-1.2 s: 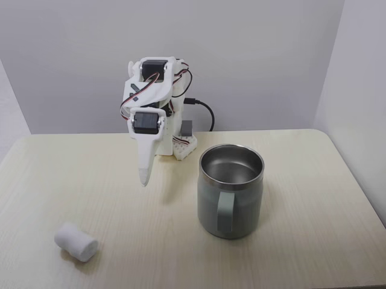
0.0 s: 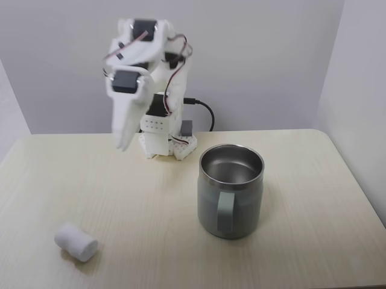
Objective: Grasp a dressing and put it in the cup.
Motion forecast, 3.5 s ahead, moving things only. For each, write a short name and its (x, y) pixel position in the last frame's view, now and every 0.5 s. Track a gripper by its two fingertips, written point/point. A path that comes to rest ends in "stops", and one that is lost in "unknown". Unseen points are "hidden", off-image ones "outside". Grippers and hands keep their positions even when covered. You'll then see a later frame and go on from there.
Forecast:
white rolled gauze dressing: (76, 242) (76, 242) (76, 242) (79, 238) (122, 188) (164, 138) (215, 128) (237, 149)
white robot gripper: (118, 148)/(124, 151) (82, 192)/(101, 183) (55, 246)/(86, 223) (67, 244)/(83, 232) (114, 196)/(123, 185) (162, 147)/(163, 138) (216, 137)/(211, 129) (240, 158)/(232, 149)

